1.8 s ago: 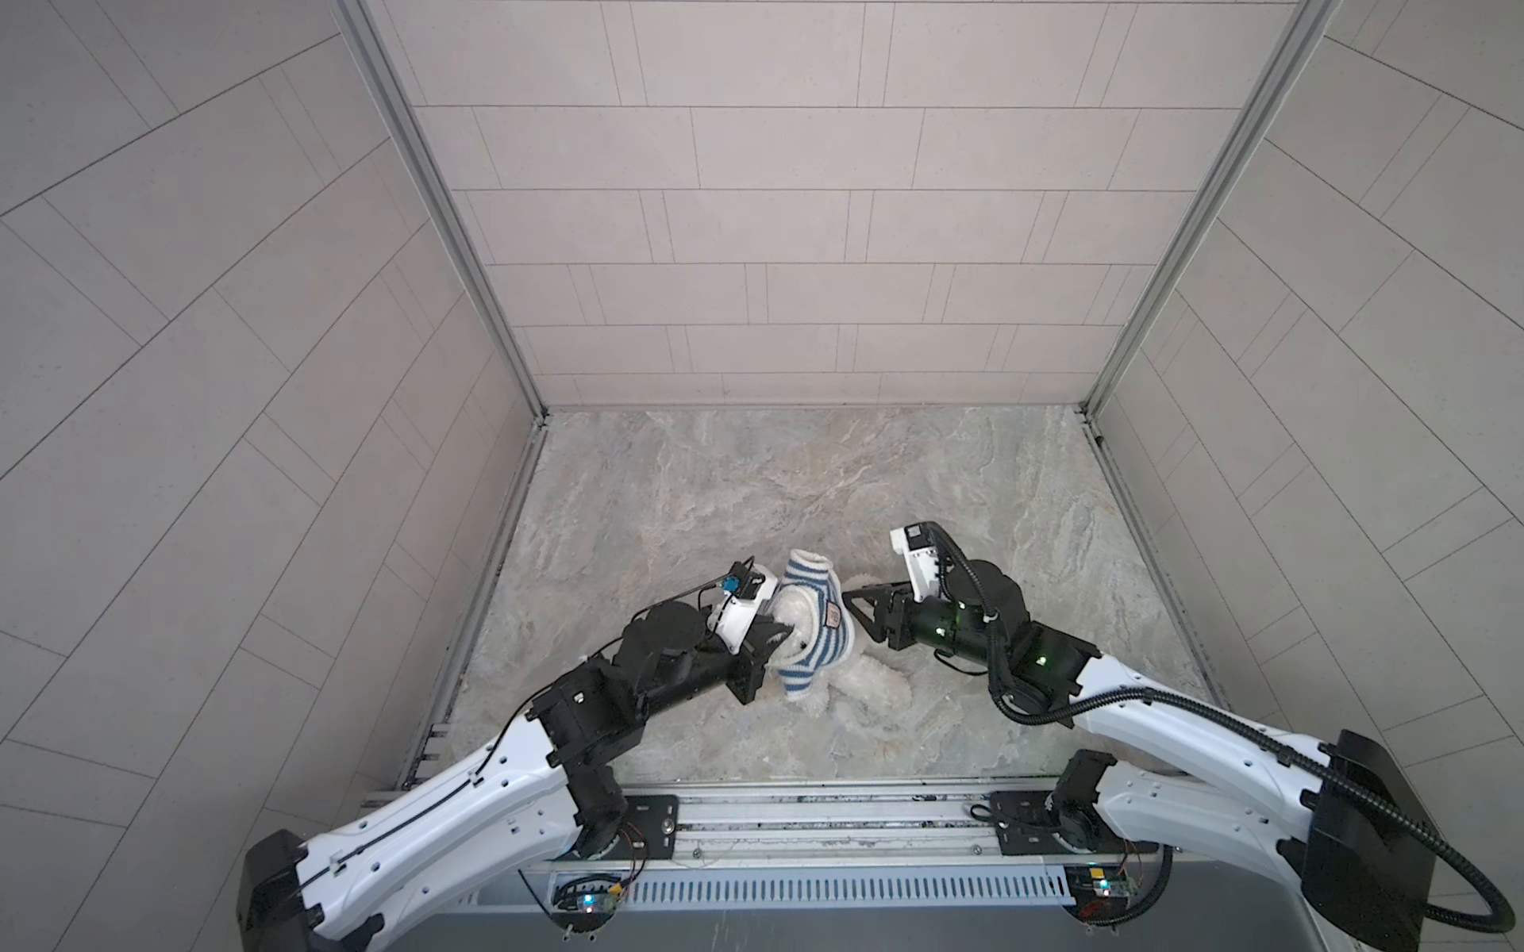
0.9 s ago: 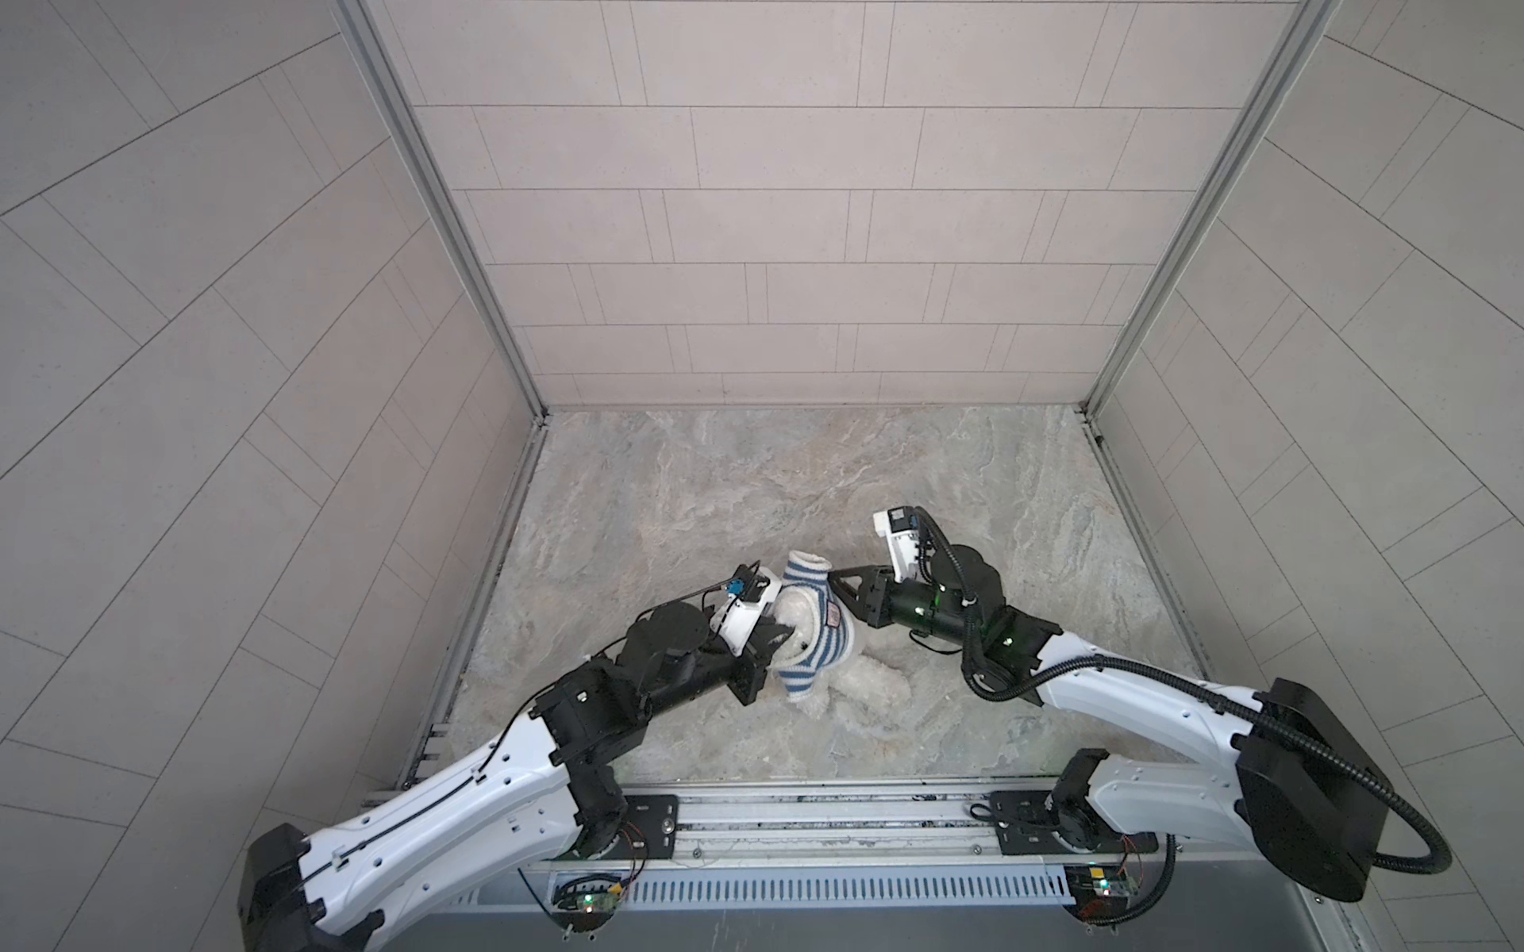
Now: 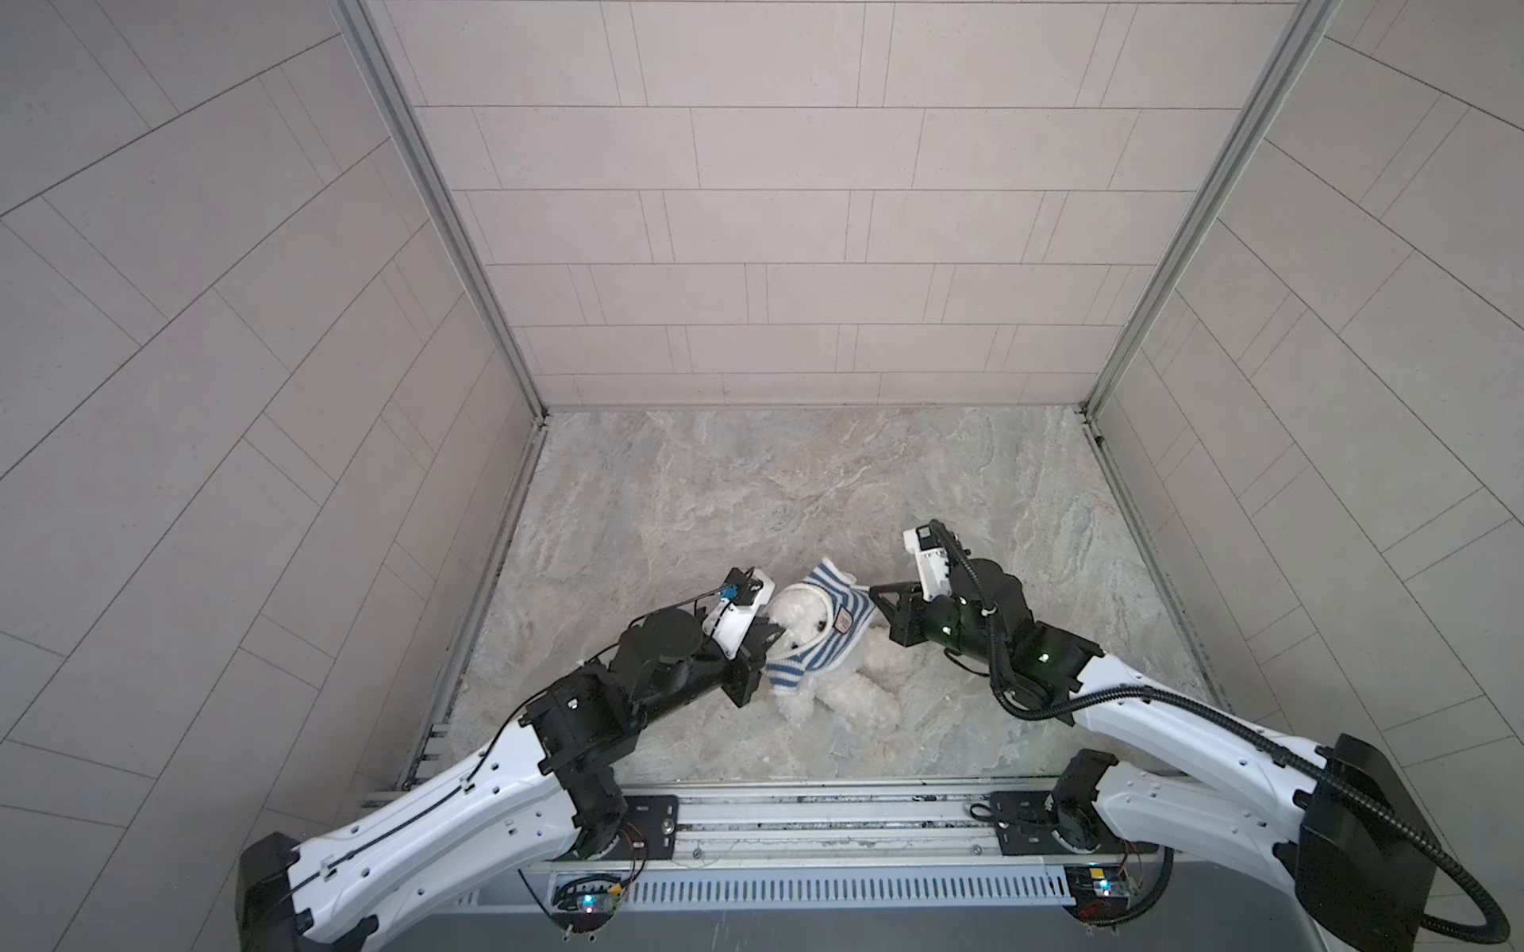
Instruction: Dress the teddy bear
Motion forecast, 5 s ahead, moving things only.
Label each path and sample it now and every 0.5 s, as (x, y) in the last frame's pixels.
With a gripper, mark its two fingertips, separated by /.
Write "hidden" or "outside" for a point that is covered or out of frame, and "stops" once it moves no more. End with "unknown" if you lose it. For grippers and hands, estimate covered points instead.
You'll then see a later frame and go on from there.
left gripper: (786, 626)/(783, 633) (774, 631)/(771, 638) (774, 616)/(771, 624) (776, 609)/(776, 616) (776, 607)/(776, 614) (776, 605)/(776, 612) (772, 600)/(772, 607) (773, 595)/(773, 602) (775, 594)/(775, 601) (785, 602)/(783, 609) (798, 610)/(796, 617)
right gripper: (867, 588)/(869, 595) (874, 605)/(876, 612) (881, 600)/(872, 614) (836, 652)/(812, 683) (824, 646)/(805, 670) (812, 640)/(798, 657) (817, 649)/(810, 659) (837, 648)/(833, 655) (854, 637)/(844, 650) (876, 609)/(861, 625) (882, 566)/(866, 581)

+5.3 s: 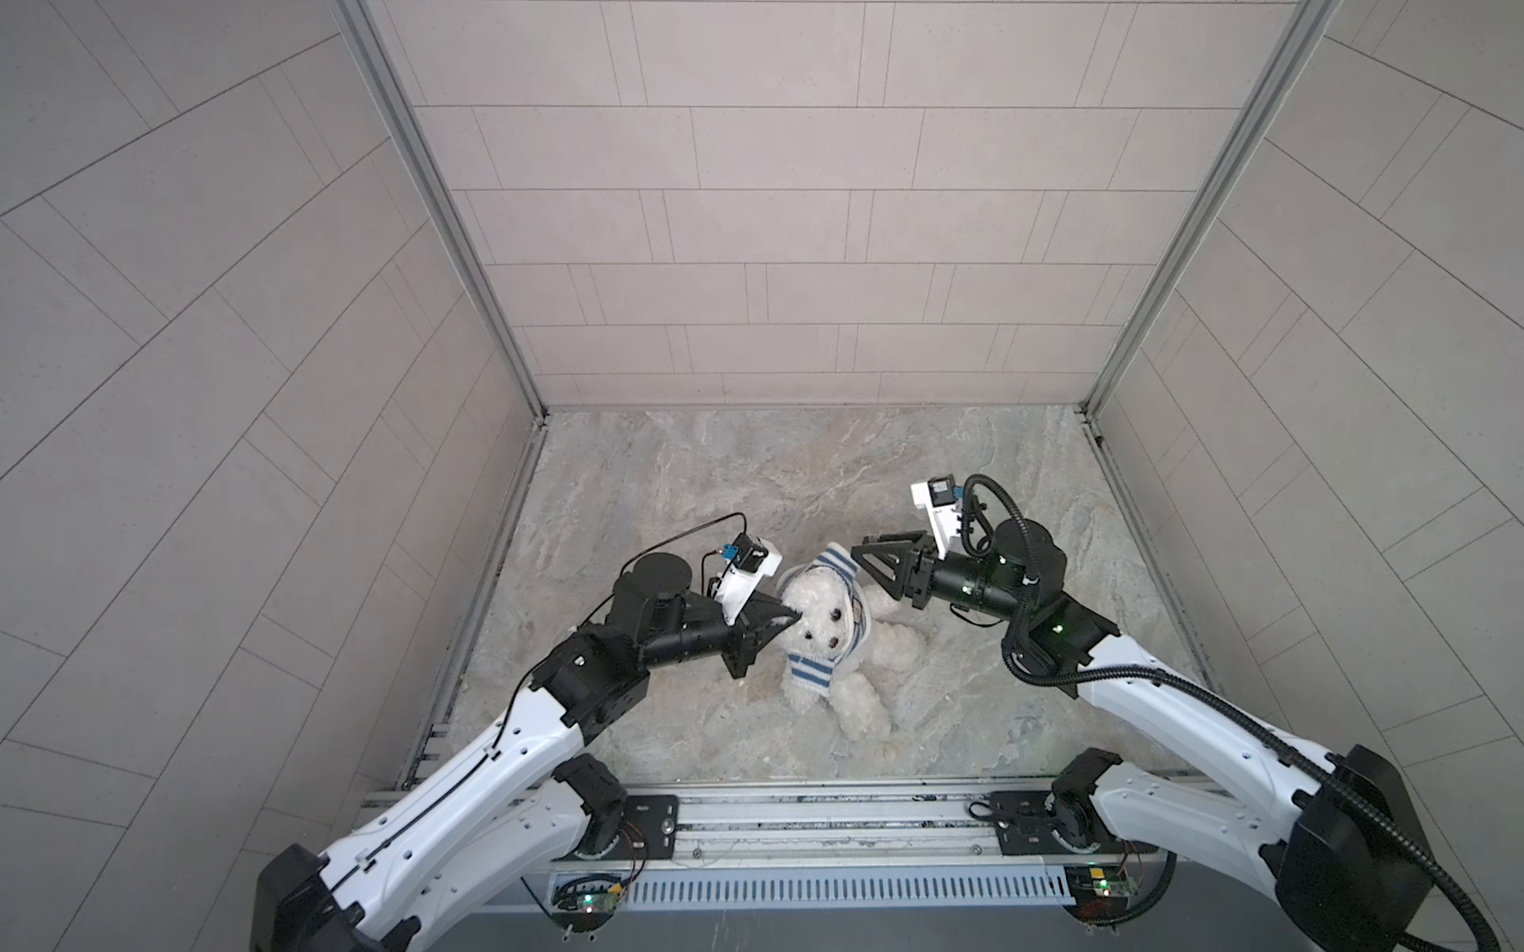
white teddy bear: (841, 647) (841, 647) (841, 647) (838, 647) (836, 645) (814, 621) stops
left gripper: (803, 612)/(800, 619) (803, 612)/(800, 619) (803, 612)/(800, 619) (795, 605)/(793, 612) (786, 597)/(783, 605) (776, 585)/(773, 593) (767, 576)/(767, 583) stops
right gripper: (864, 538)/(850, 552) (848, 535)/(836, 547) (841, 545)/(838, 552) (855, 552)/(855, 559) (881, 574)/(883, 581) (913, 564)/(897, 577) (883, 619)/(857, 645) (824, 619)/(800, 640) (819, 619)/(800, 635) (823, 623)/(816, 631) (826, 647)/(821, 655)

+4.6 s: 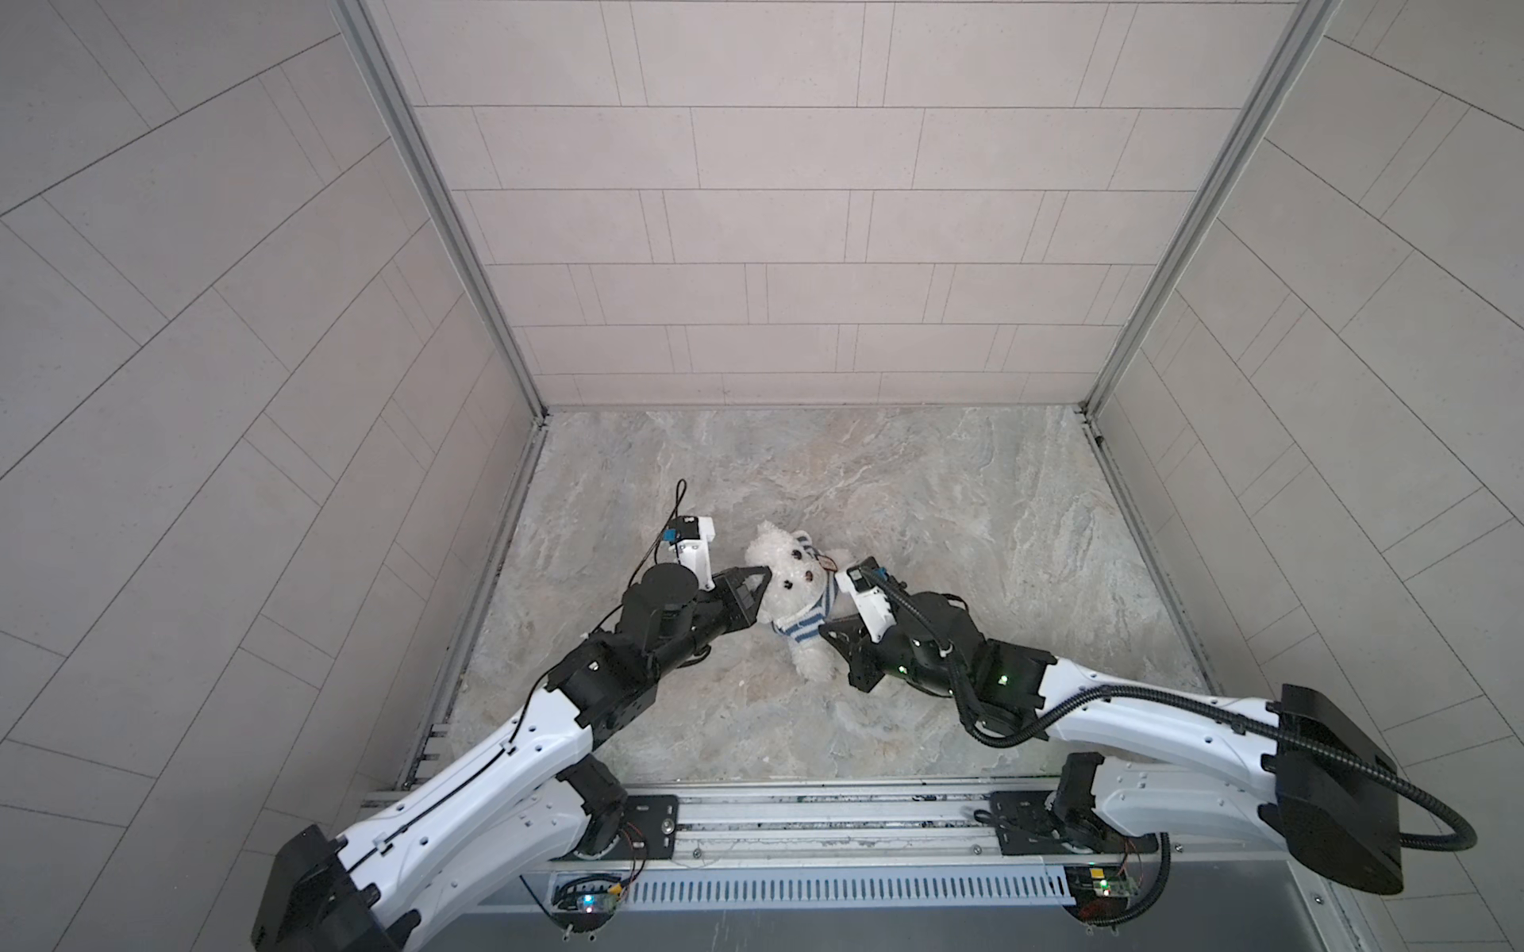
white teddy bear: (810, 612) (804, 614) (803, 616) (818, 618) (835, 634) (842, 650) (842, 653) (838, 650) stops
blue and white striped sweater: (810, 605) (810, 622) (811, 633) (817, 626) (833, 645) (838, 653) (838, 645) (831, 632) (823, 626) stops
left gripper: (769, 566)/(771, 574) (763, 565)/(764, 572) (762, 565)/(763, 572) (786, 569)/(788, 576) (812, 587)/(810, 594) (825, 592)/(822, 599) (827, 582)/(825, 589) (799, 577)/(797, 585) (776, 582)/(773, 591) (770, 588)/(765, 599) (777, 572)/(771, 589)
right gripper: (824, 624)/(819, 631) (826, 653)/(822, 661) (826, 672)/(821, 682) (834, 646)/(823, 659) (908, 606)/(884, 634) (895, 618)/(872, 646) (887, 626)/(864, 649) (895, 619)/(870, 639) (894, 621)/(868, 641) (879, 635)/(854, 655) (866, 643)/(843, 660)

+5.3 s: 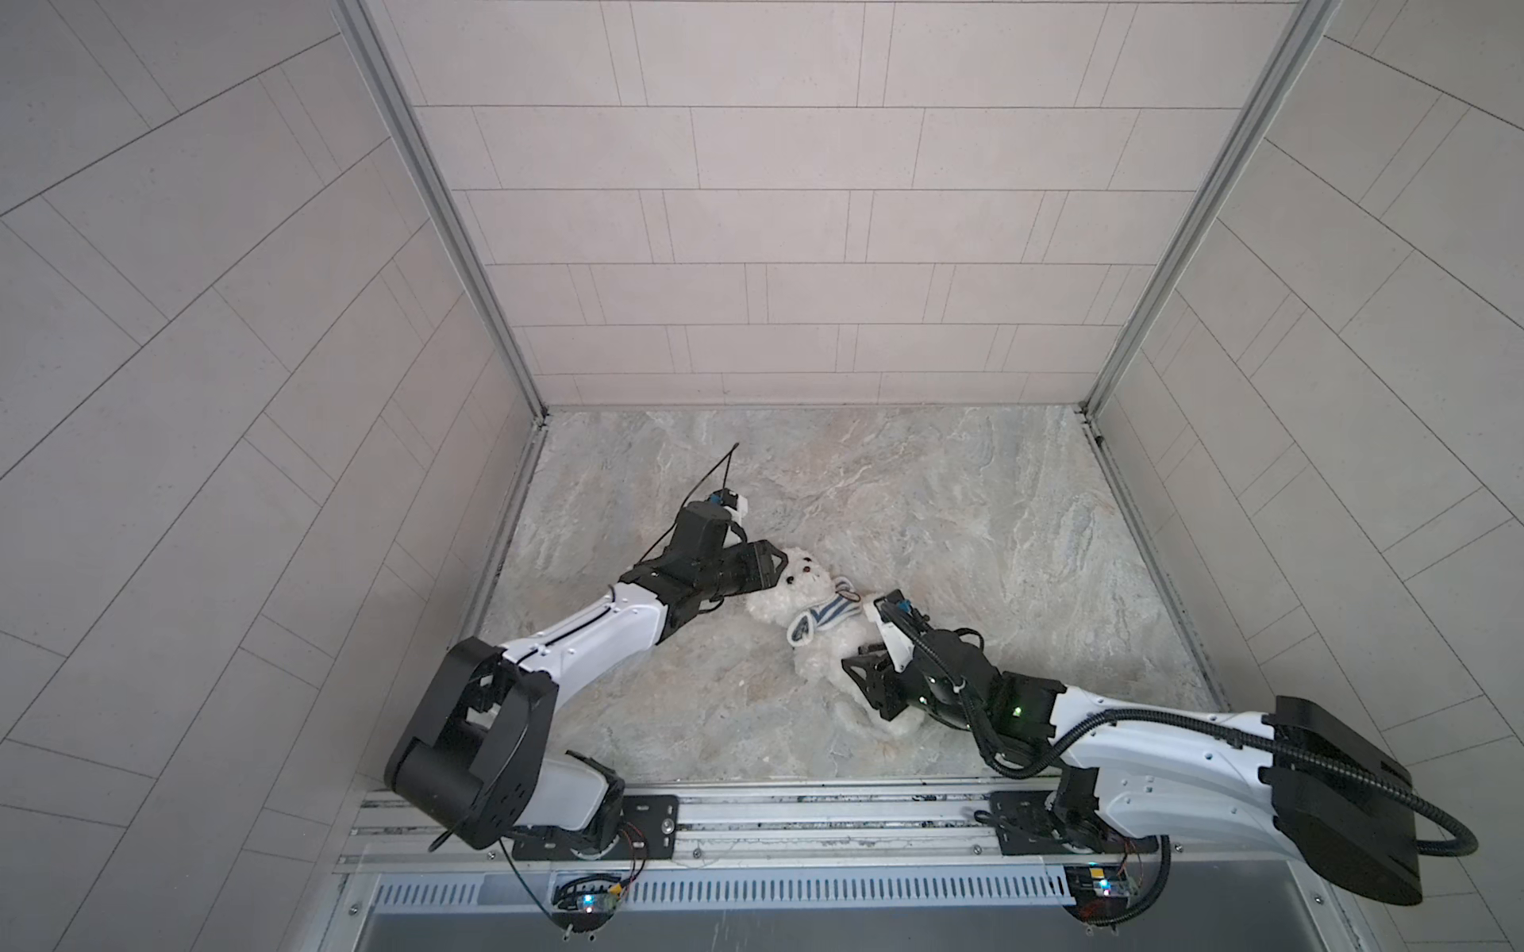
white teddy bear: (833, 635) (831, 640) (831, 640) (831, 635) (839, 634) (848, 633) (852, 634) (848, 629) (839, 622) (811, 595) (823, 588)
blue and white striped sweater: (824, 616) (812, 619) (814, 619) (817, 614) (831, 606) (845, 597) (850, 597) (850, 595) (841, 588) (825, 568) (833, 582)
left gripper: (786, 552)/(779, 576) (783, 571)/(771, 600) (831, 678)/(821, 699) (853, 681)/(841, 702) (843, 657)/(835, 674) (833, 633)/(829, 645) (839, 628)/(836, 637) (841, 637)/(838, 647) (827, 629)/(825, 638) (802, 617)/(797, 629) (798, 636)/(793, 646)
right gripper: (862, 647)/(841, 662) (867, 633)/(845, 645) (897, 633)/(879, 643) (903, 654)/(883, 664) (876, 659)/(856, 670) (850, 664)/(829, 676) (917, 606)/(902, 613) (928, 591)/(909, 598) (938, 592)/(918, 600) (938, 553)/(917, 560) (907, 499)/(877, 521)

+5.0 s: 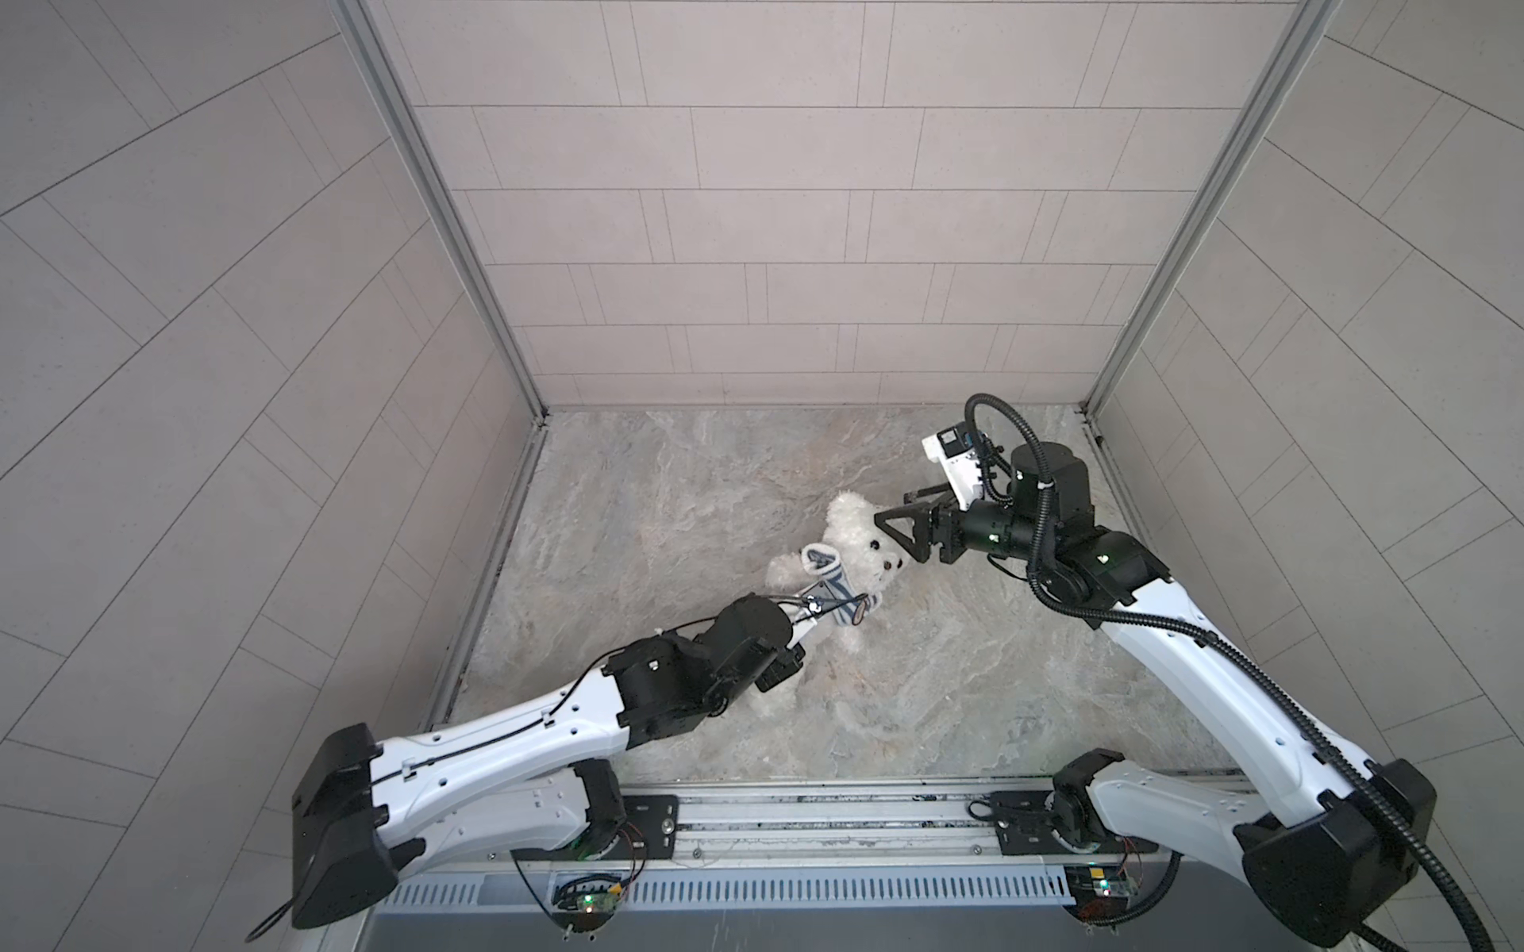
white teddy bear: (824, 588) (821, 590) (820, 591) (823, 592) (842, 579) (850, 584) (850, 595) (850, 605) stops
blue and white striped sweater: (833, 583) (832, 590) (829, 589) (829, 592) (849, 579) (859, 584) (853, 596) (848, 607) stops
left gripper: (798, 638)/(793, 647) (788, 633)/(785, 643) (785, 630)/(785, 644) (780, 620)/(791, 650) (773, 593)/(787, 611) (787, 602)/(806, 621) (807, 597)/(821, 615) (828, 593)/(838, 610) (856, 597)/(867, 615) (859, 597)/(863, 609) (823, 593)/(825, 605)
right gripper: (905, 495)/(874, 519) (890, 503)/(861, 530) (881, 512)/(852, 536) (883, 530)/(859, 548) (899, 545)/(886, 554) (912, 563)/(900, 567) (906, 579)/(893, 583) (900, 595)/(886, 597) stops

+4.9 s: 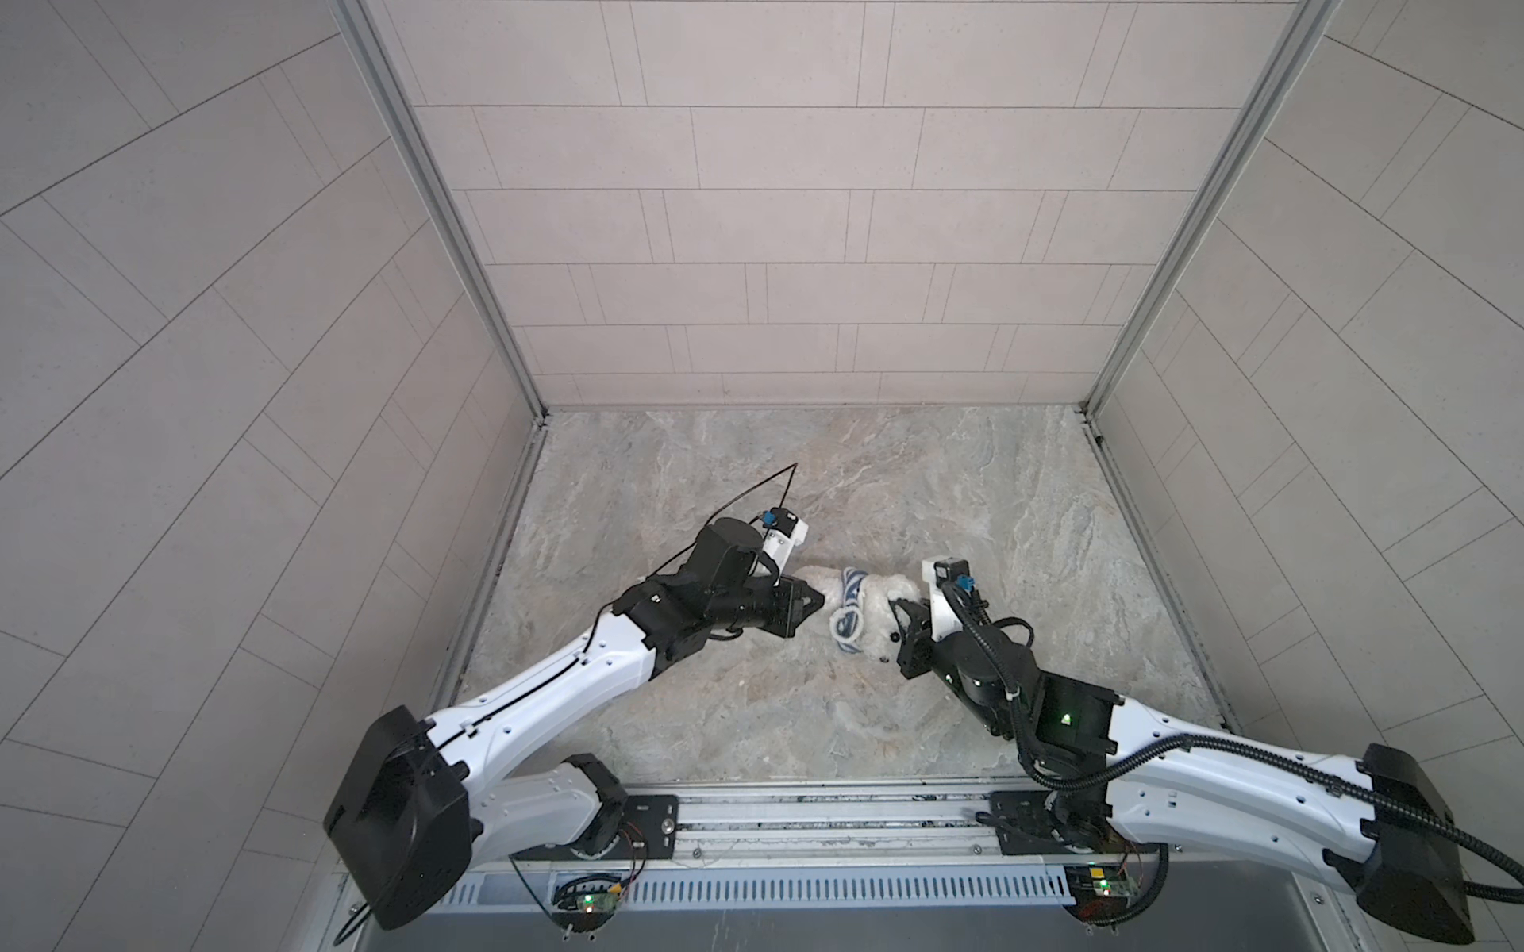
blue and white striped sweater: (850, 609) (852, 611) (856, 610) (854, 606) (847, 603) (831, 597) (821, 597) (815, 597) (821, 597) (826, 597) (843, 597)
left gripper: (822, 593)/(824, 605) (830, 593)/(835, 608) (842, 589)/(848, 608) (844, 586)/(846, 595) (832, 576)/(833, 584) (801, 570)/(801, 577) (783, 573)/(783, 581) (774, 576)/(773, 584) (788, 575)/(783, 587) (801, 574)/(793, 591) (824, 578)/(817, 597)

